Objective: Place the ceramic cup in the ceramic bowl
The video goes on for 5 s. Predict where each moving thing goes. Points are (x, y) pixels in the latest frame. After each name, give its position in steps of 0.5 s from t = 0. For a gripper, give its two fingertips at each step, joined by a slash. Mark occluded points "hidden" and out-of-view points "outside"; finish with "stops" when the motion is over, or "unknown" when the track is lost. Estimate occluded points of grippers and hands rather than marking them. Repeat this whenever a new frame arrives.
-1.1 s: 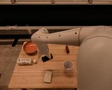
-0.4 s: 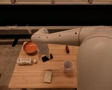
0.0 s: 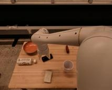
white cup: (68, 66) (68, 66) (68, 66) (68, 66) (68, 66) (68, 66) (68, 66) (68, 66) (68, 66) (67, 65) (61, 60)
robot's right gripper: (40, 59)/(51, 58) (40, 59)/(51, 58) (40, 59)/(51, 58) (40, 59)/(51, 58) (40, 59)/(51, 58) (41, 59)/(52, 58) (52, 56)/(63, 56) (59, 59)/(70, 60) (61, 63)/(72, 65) (62, 64)/(68, 65) (61, 62)/(62, 62)

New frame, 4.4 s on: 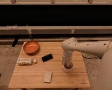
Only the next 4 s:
white cup: (68, 66) (62, 61) (56, 55) (51, 51) hidden hidden hidden hidden (30, 46)
robot's right gripper: (62, 64)/(69, 65) (62, 63)/(63, 63) (55, 57)/(56, 57) (45, 51)/(46, 51) (34, 46)/(35, 46) (26, 48)/(30, 44) (23, 50)/(30, 41) (23, 49)/(30, 39) (24, 47)/(32, 38)

